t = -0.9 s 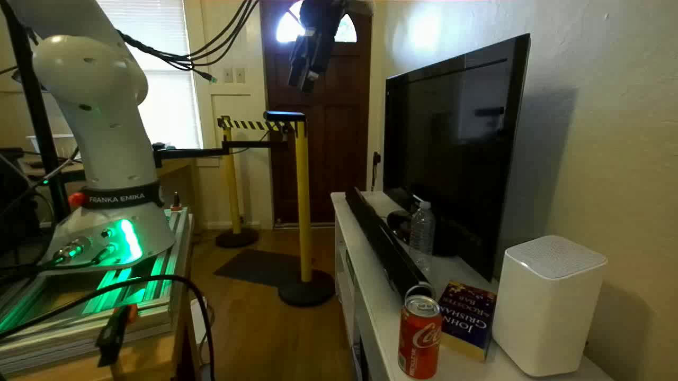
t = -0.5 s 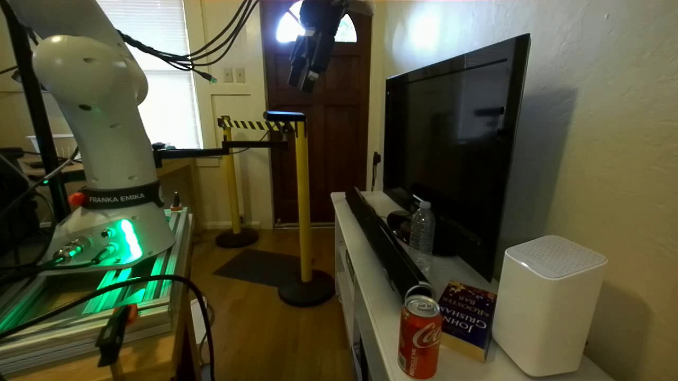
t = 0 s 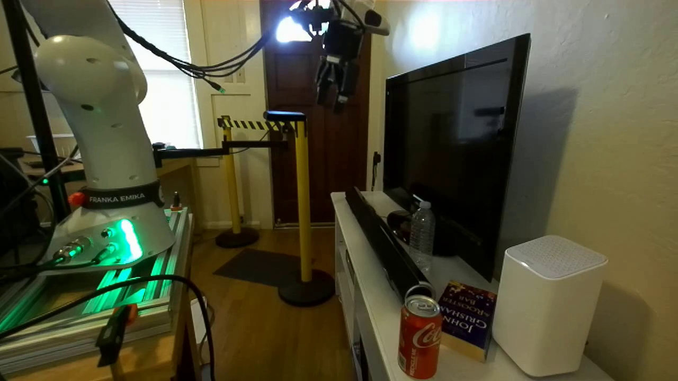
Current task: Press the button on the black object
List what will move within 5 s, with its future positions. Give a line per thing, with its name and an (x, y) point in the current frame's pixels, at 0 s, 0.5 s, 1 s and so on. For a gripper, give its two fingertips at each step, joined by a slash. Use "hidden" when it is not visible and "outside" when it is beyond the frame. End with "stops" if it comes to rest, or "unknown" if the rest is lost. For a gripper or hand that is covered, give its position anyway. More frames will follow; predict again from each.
gripper: (337, 113)/(321, 106) (356, 150)/(346, 137) (360, 159)/(351, 146) (362, 180)/(355, 168) (376, 194)/(372, 190) (383, 201)/(383, 201) (382, 204)/(382, 204) (383, 213)/(383, 213) (388, 220)/(388, 220) stops

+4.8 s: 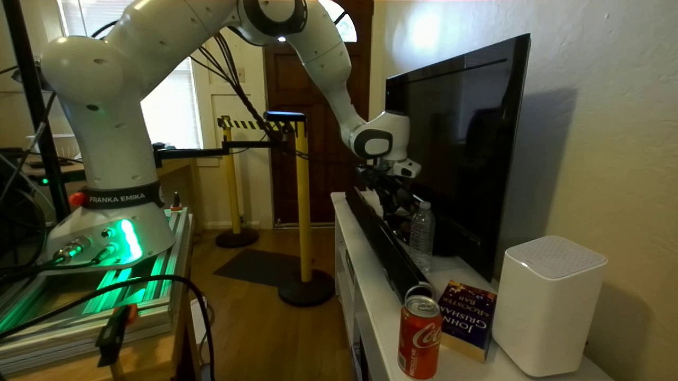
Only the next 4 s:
gripper: (387, 219)/(387, 219) (386, 213)/(386, 213) (385, 216)/(385, 216) (386, 218)/(386, 218) (385, 219)/(385, 219) (385, 219)/(385, 219) (389, 201)/(389, 201) (372, 183)/(370, 179) (362, 168)/(361, 163)

